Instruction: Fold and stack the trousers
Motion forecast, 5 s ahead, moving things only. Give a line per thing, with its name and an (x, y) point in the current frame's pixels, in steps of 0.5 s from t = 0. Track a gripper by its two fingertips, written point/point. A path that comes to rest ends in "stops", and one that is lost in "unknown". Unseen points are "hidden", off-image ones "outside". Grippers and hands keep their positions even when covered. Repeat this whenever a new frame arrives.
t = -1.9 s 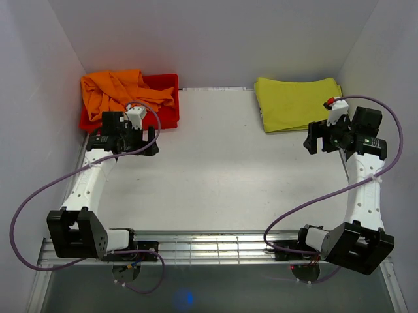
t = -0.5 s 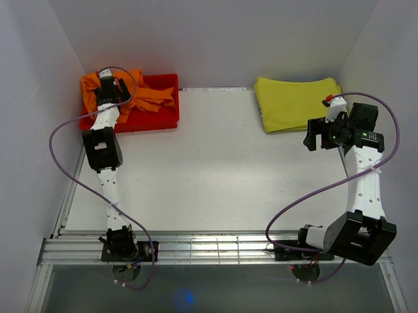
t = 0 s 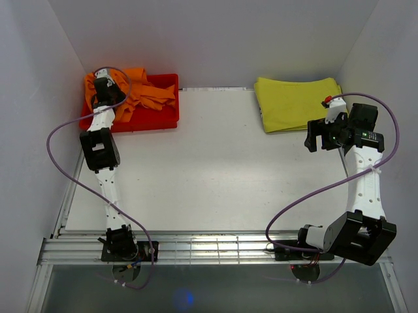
orange trousers: (125, 93) (132, 89) (129, 59) (154, 75) (181, 115) (210, 156) (213, 161) (212, 164) (208, 177) (217, 182) (217, 183)
robot's left gripper: (125, 94)/(125, 94) (125, 64)/(125, 64) (119, 16)/(119, 16) (149, 22)/(149, 22) (201, 130)/(201, 130) (185, 123)/(192, 122) (186, 139)/(195, 148) (189, 150)/(195, 156) (132, 149)/(132, 149) (122, 143)/(127, 144) (157, 135)/(163, 143)
robot's right gripper: (306, 143)/(327, 138) (303, 142)/(325, 136) (299, 138)/(320, 133) (298, 136)/(319, 130) (287, 150)/(306, 142) (252, 155)/(266, 141) (226, 138)/(237, 124) (229, 148)/(231, 145) (260, 150)/(260, 149) (288, 161)/(289, 161) (280, 143)/(296, 131)

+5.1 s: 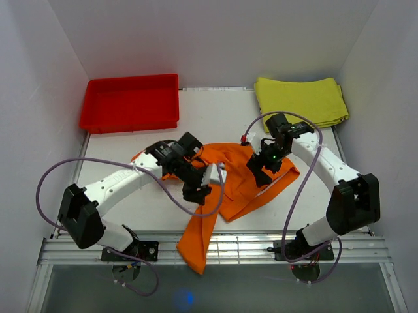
orange trousers: (217, 183) (217, 183) (217, 181) (231, 168) (224, 158) (221, 159) (231, 159) (225, 163) (222, 164) stops
robot's left gripper: (207, 191)/(204, 204) (214, 215)/(204, 226) (207, 218)/(202, 222) (204, 151)/(204, 151) (115, 114)/(115, 114) (132, 128)/(132, 128) (163, 155)/(163, 155) (181, 217)/(181, 217) (175, 147)/(181, 163) (155, 153)/(166, 156) (166, 156)/(166, 156)
robot's right gripper: (258, 184)/(266, 169) (255, 193)/(263, 182) (255, 194)/(264, 183) (272, 186)/(280, 174) (286, 175)/(294, 161) (255, 182)/(260, 167) (250, 187)/(250, 186) (255, 165)/(255, 165) (270, 150)/(270, 150) (277, 152)/(277, 152) (284, 157)/(284, 157)

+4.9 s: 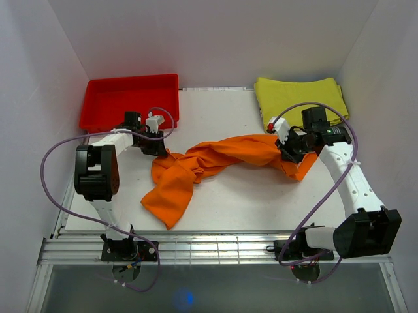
orange trousers: (221, 168) (219, 158) (212, 156) (212, 157) (217, 160) (210, 163) (221, 176) (221, 176) (221, 170) (221, 164) (227, 173)
robot's left gripper: (162, 154)/(167, 155) (146, 121)/(146, 121) (110, 102)/(110, 102) (132, 122)/(141, 129) (178, 152)/(182, 162) (173, 154)/(173, 154) (112, 179)/(112, 179) (96, 169)/(101, 180) (112, 177)/(118, 187) (115, 165)/(115, 165) (101, 160)/(101, 160)
robot's right gripper: (283, 158)/(283, 158) (287, 150)/(287, 150) (304, 153)/(304, 153) (309, 163)/(310, 163) (308, 172)/(308, 172) (308, 172)/(308, 172) (317, 184)/(317, 184) (323, 184)/(323, 184) stops

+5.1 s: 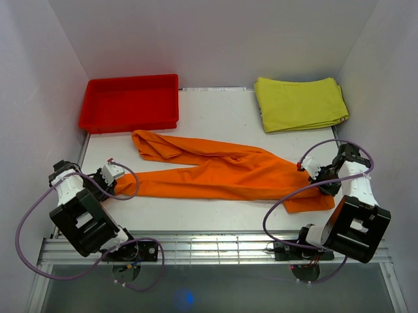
orange trousers: (227, 174) (227, 173) (226, 174) (215, 158) (221, 148) (216, 173) stops
robot's left gripper: (112, 188)/(115, 193) (106, 186)/(111, 195) (105, 199)/(106, 201) (94, 147)/(94, 147) (86, 143)/(86, 143) (88, 182)/(94, 191) (114, 155)/(121, 167) (138, 172)/(144, 184) (138, 179)/(144, 189) (143, 175)/(148, 186) (149, 177)/(153, 188)
robot's right gripper: (323, 193)/(324, 193) (324, 187)/(324, 186) (324, 186)/(324, 186) (325, 150)/(325, 150) (326, 165)/(326, 165) (314, 212)/(318, 191) (314, 162)/(328, 152) (313, 160)/(329, 160) (321, 162)/(332, 164) (324, 163)/(331, 166) (313, 164)/(315, 166)

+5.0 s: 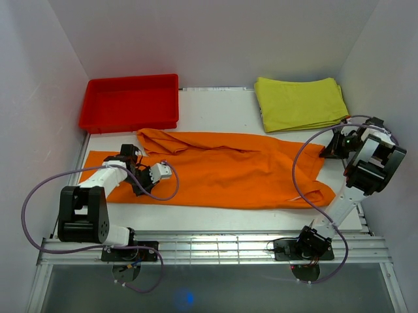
orange trousers: (216, 173) (218, 175) (216, 177) (216, 177) (216, 177) (214, 176) (216, 179) (216, 181) (214, 178) stops
robot's left gripper: (149, 194)/(149, 194) (143, 208)/(143, 208) (150, 139)/(157, 147) (145, 140)/(156, 141) (147, 154)/(154, 152) (156, 122)/(156, 122) (169, 166)/(169, 166) (159, 176)/(159, 176) (154, 146)/(154, 146) (143, 127)/(143, 127) (159, 107)/(170, 117)
robot's right gripper: (321, 156)/(321, 156) (332, 138)/(332, 138) (323, 138)/(339, 131) (285, 160)/(293, 153) (291, 186)/(295, 181) (299, 175)/(303, 171) (294, 148)/(304, 139) (277, 149)/(284, 140) (287, 181)/(290, 173) (312, 199)/(316, 191) (312, 215)/(314, 206)

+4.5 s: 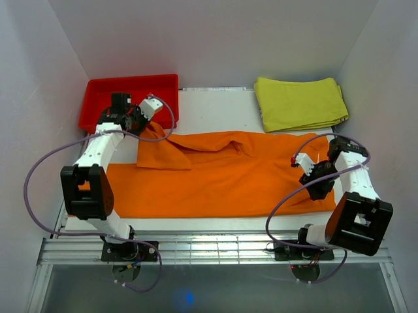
orange trousers: (212, 177) (212, 177) (212, 177) (212, 177) (212, 177) (212, 177) (212, 177) (211, 177) (202, 186) (197, 192) (194, 195)
robot's left gripper: (143, 130)/(143, 130) (154, 108)/(165, 118) (213, 117)/(220, 127) (226, 132)/(227, 132) (213, 115)/(213, 115) (206, 110)/(214, 121) (206, 129)/(212, 138) (208, 139)/(208, 139) (204, 132)/(204, 132) (188, 194)/(187, 197) (180, 141)/(187, 155)
robot's right gripper: (312, 199)/(316, 191) (312, 214)/(315, 205) (313, 210)/(313, 210) (314, 203)/(314, 203) (315, 210)/(315, 210) (319, 184)/(324, 163) (309, 146)/(322, 135) (298, 149)/(305, 140) (305, 141)/(305, 140) (306, 202)/(306, 195) (312, 186)/(314, 170)

